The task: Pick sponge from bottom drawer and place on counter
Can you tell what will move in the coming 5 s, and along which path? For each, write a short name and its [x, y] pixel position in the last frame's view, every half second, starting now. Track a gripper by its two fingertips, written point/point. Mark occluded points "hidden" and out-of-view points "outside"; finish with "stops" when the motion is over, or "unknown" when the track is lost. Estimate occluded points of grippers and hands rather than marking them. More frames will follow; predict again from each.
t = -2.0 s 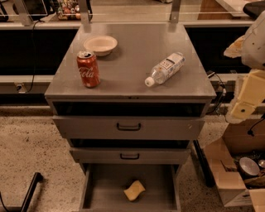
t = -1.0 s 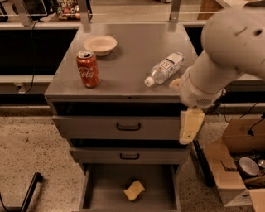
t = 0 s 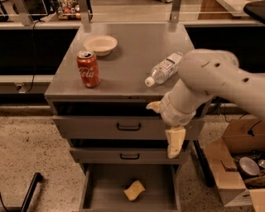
robot gripper: [146, 107]/[171, 157] [147, 112]/[173, 163] [139, 119]/[169, 167] [125, 134]/[161, 172] [127, 145]/[167, 175] [134, 150]/[175, 178] [140, 157]/[181, 185] [141, 166]/[177, 194] [137, 167]/[171, 194] [135, 169]/[168, 194] [133, 170]/[162, 197]

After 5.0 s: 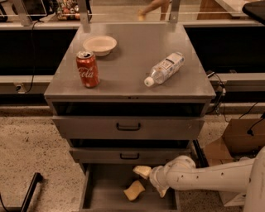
robot gripper: [133, 170]/[162, 197] [132, 173]/[156, 202] [133, 173]/[153, 204] [135, 172]/[152, 205] [140, 171]/[152, 206] [140, 169]/[150, 205] [139, 168]/[147, 205] [139, 168]/[143, 205] [142, 168]/[140, 204] [143, 169]/[138, 203] [146, 172]/[139, 204]

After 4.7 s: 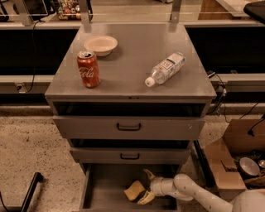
yellow sponge: [135, 190] [135, 190] [134, 190] [134, 190] [134, 190] [132, 190] [130, 188] [128, 184] [127, 181] [123, 181] [122, 180]
robot gripper: [144, 169]/[138, 203] [146, 173]/[139, 204] [145, 176]/[139, 203] [142, 178]/[137, 200] [139, 181]/[135, 197] [137, 181]/[134, 196] [135, 178]/[133, 193] [133, 174]/[132, 189] [132, 169]/[131, 186] [127, 168]/[128, 185] [127, 167]/[128, 185]

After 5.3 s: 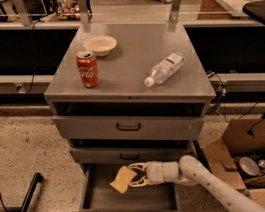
yellow sponge: [123, 179] [128, 189] [133, 186] [143, 174] [167, 151] [185, 136] [190, 132] [184, 118] [182, 101] [183, 90] [184, 82]
robot gripper: [128, 166]/[129, 184] [133, 173]/[135, 194] [137, 168]/[141, 192] [146, 154]/[153, 179] [170, 130]/[178, 155] [191, 118]/[194, 142] [197, 113]/[200, 138] [190, 101]/[191, 124] [190, 87]/[188, 106] [192, 78]/[189, 94] [194, 72]/[190, 87]

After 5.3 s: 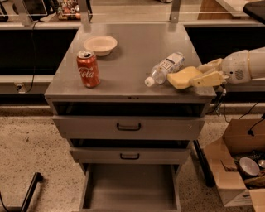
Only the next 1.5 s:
robot gripper: [195, 69]/[190, 82] [196, 68]/[190, 81] [201, 64]/[192, 87] [206, 61]/[193, 92]

